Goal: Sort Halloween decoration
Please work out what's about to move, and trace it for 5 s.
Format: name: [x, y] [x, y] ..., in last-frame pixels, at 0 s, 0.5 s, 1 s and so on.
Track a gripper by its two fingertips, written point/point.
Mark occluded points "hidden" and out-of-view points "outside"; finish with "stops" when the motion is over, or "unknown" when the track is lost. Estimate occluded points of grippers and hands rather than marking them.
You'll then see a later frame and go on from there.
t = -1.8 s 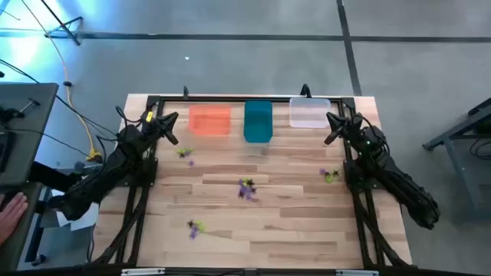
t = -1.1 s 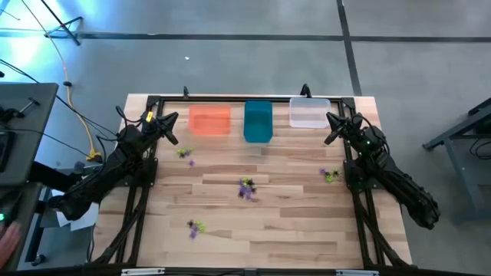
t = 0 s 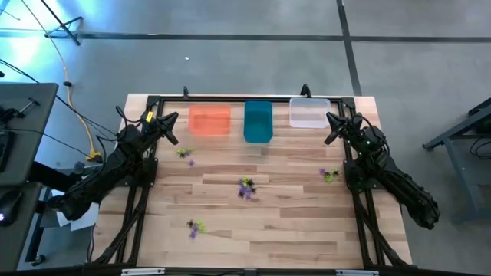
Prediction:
robot's right gripper: [326, 114]/[327, 114] [326, 114]/[327, 114] [326, 114]/[327, 114] [327, 114]/[327, 113] [326, 113]/[326, 113] [332, 112]/[331, 112] [311, 111]/[311, 111] [293, 162]/[294, 161] [309, 174]/[309, 174] [322, 168]/[326, 166] [324, 174]/[333, 170]

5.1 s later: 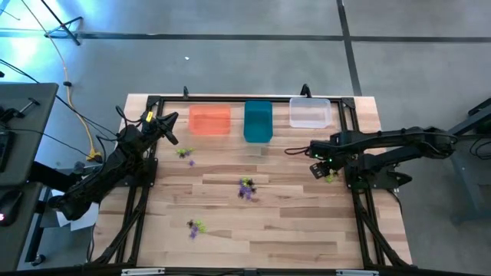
robot's right gripper: [323, 173]/[331, 169] [321, 174]/[330, 171] [317, 172]/[326, 170] [318, 172]/[322, 171] [320, 169]/[320, 169] [307, 159]/[307, 159] [287, 129]/[287, 129] [283, 128]/[283, 128] [270, 127]/[270, 127] stops

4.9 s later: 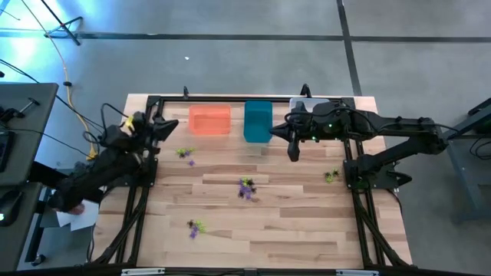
robot's left gripper: [180, 122]/[179, 123] [208, 127]/[208, 127] [216, 122]/[216, 122] stops
robot's right gripper: [270, 131]/[270, 131] [269, 130]/[269, 130] [269, 129]/[269, 129] [253, 117]/[253, 117] [260, 111]/[260, 111] [259, 119]/[261, 119] [259, 118]/[264, 117] [266, 108]/[271, 102] [282, 134]/[283, 127] [281, 136]/[281, 134] [274, 135]/[274, 135]

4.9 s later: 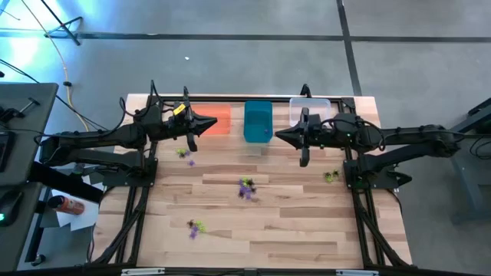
robot's left gripper: [217, 120]/[218, 120] [218, 128]/[218, 128] [218, 125]/[218, 127] [189, 147]/[196, 154] [188, 156]/[195, 163] [186, 162]/[194, 168] [187, 162]/[194, 168] [191, 160]/[197, 166] [192, 162]/[194, 164] [198, 157]/[198, 157] [201, 148]/[201, 148]

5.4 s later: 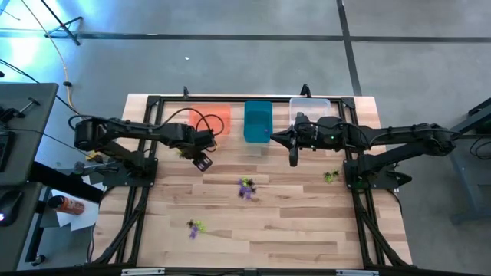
robot's left gripper: [196, 156]/[201, 160] [197, 154]/[203, 162] [197, 159]/[203, 167] [201, 158]/[201, 159] [196, 142]/[196, 142] [189, 139]/[194, 142] [193, 134]/[199, 136] [194, 137]/[201, 139] [197, 141]/[199, 142] [198, 140]/[198, 140] [202, 147]/[203, 147]

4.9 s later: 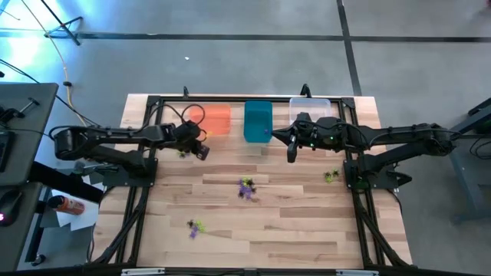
robot's left gripper: [203, 147]/[203, 147] [197, 145]/[201, 150] [206, 144]/[209, 151] [203, 146]/[206, 153] [203, 147]/[203, 147] [206, 140]/[206, 140] [237, 131]/[237, 131] [256, 116]/[256, 116] [262, 124]/[262, 124] [259, 130]/[259, 130] [254, 132]/[254, 132]
robot's right gripper: [271, 133]/[271, 133] [272, 131]/[272, 131] [272, 131]/[272, 131] [272, 131]/[272, 131] [272, 131]/[272, 131] [272, 131]/[272, 131] [272, 130]/[272, 130] [277, 123]/[277, 123] [278, 124]/[278, 124] [286, 120]/[286, 120] [284, 121]/[284, 121]

